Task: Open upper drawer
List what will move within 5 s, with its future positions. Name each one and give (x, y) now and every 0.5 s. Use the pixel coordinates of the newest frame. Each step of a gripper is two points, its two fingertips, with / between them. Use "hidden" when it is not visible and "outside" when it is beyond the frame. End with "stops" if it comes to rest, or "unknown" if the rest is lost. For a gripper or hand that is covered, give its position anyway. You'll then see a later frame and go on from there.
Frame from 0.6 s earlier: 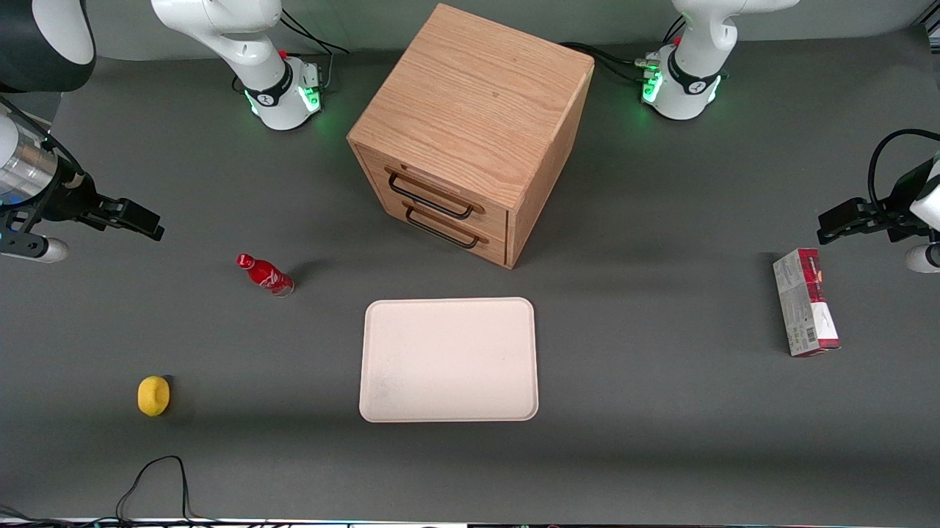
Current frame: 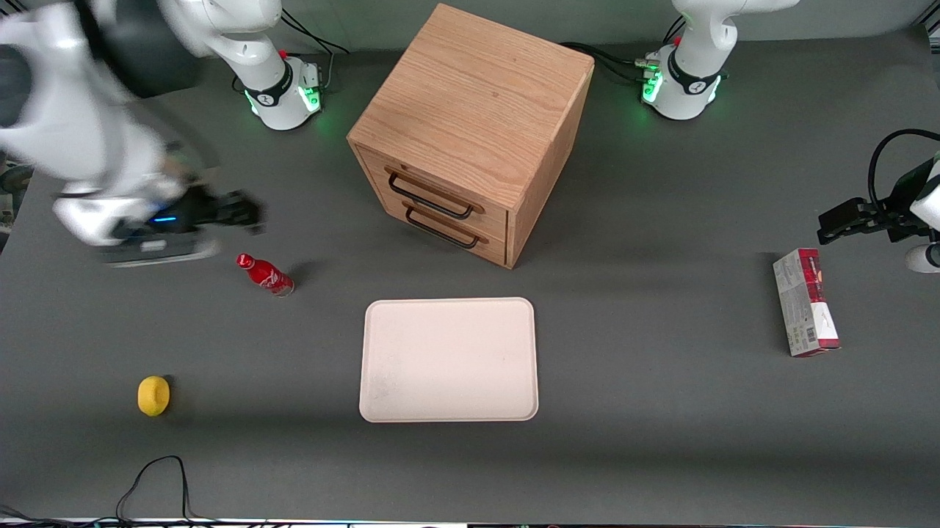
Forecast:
wooden upper drawer with black handle: (458, 153) (458, 153) (458, 153) (458, 153) (458, 154) (449, 169) (428, 204) (419, 221) (413, 230) (408, 239) (407, 241)
gripper: (199, 236)/(253, 230) (350, 218)/(385, 180) (381, 210)/(410, 169) (397, 233)/(422, 194) (404, 243)/(428, 204) (391, 266)/(417, 228) (372, 303)/(402, 267) (358, 318)/(389, 282) (346, 326)/(377, 289) (331, 336)/(362, 297) (316, 336)/(349, 297)

